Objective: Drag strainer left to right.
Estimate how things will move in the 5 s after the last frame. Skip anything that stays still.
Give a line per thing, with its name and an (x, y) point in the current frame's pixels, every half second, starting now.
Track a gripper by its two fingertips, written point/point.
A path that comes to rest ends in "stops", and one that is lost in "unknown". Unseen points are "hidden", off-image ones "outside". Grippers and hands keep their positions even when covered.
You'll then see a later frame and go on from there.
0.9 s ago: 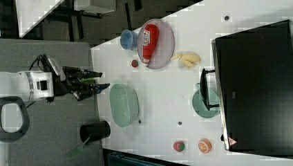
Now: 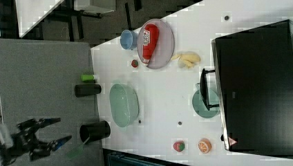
green oval strainer: (124, 105) (124, 105) (124, 105) (124, 105) (125, 106) (126, 107) (128, 106) (139, 106) (149, 102) (158, 100) (165, 101)
black robot gripper: (60, 120)/(71, 137) (80, 112)/(88, 128) (99, 104)/(104, 120) (111, 101)/(115, 117) (119, 101)/(123, 117) (127, 100)/(131, 118) (132, 96)/(134, 115) (143, 96)/(145, 116) (154, 90)/(155, 112) (165, 87)/(165, 109) (174, 88)/(174, 110)

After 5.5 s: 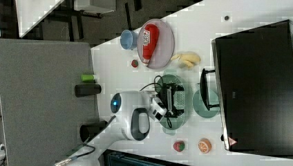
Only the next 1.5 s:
black robot gripper: (184, 88)/(184, 111) (147, 96)/(151, 119) (111, 103)/(118, 127) (91, 107)/(100, 131)

